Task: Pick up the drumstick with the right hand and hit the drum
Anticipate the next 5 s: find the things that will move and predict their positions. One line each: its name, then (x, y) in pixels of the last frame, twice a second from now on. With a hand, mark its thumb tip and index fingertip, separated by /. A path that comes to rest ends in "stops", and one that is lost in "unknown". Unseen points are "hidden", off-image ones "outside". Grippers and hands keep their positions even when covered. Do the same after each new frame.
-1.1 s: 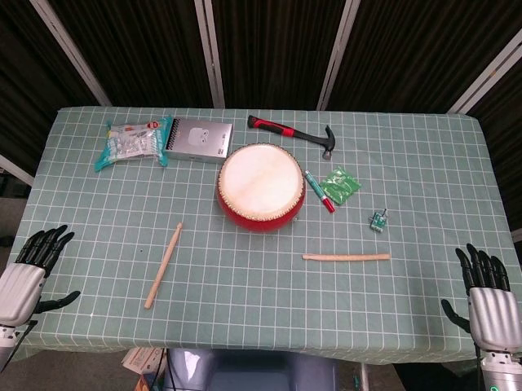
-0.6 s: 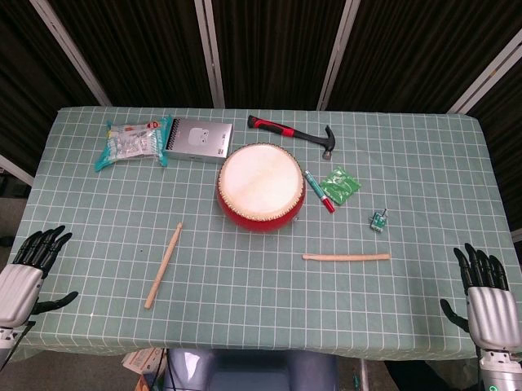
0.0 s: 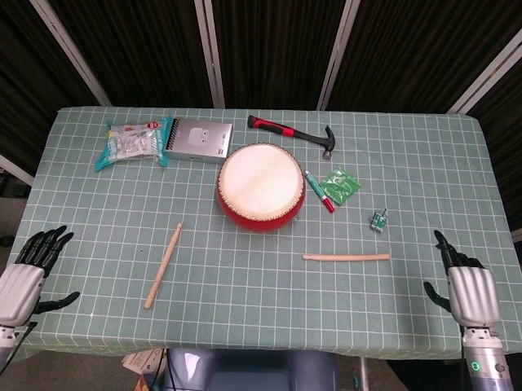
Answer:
wooden drumstick: (347, 257) (347, 257) (347, 257) (347, 257) (347, 257) (348, 256) (356, 245) (380, 204) (366, 183) (325, 196) (316, 173)
right robot hand: (425, 283)/(436, 231) (370, 252)/(371, 235) (352, 252)/(352, 237) (355, 257)/(355, 246) (361, 258)/(360, 251) (365, 258)/(365, 253) (374, 250)/(375, 244) (396, 213)/(399, 205) (383, 192)/(386, 184) (345, 202)/(346, 194) (334, 182)/(337, 174)

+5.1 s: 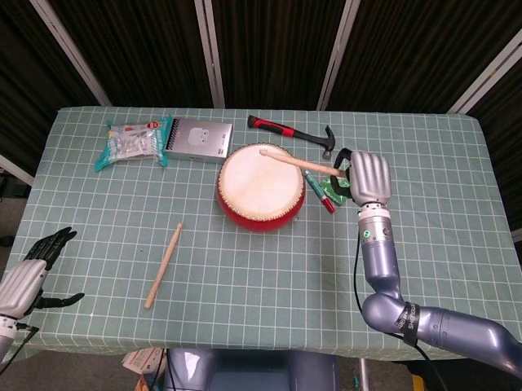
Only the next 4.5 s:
wooden drumstick: (316, 167) (313, 160) (301, 209) (313, 169) (318, 169) (312, 182) (340, 194) (367, 241) (356, 267) (352, 269)
right robot hand: (333, 177)/(336, 169) (329, 170)/(333, 163) (323, 207)/(319, 198) (333, 176)/(335, 168) (338, 176)/(339, 168) (334, 186)/(334, 178) (360, 200)/(361, 193) (384, 247)/(386, 240) (379, 273)/(378, 251) (394, 273)/(393, 231)

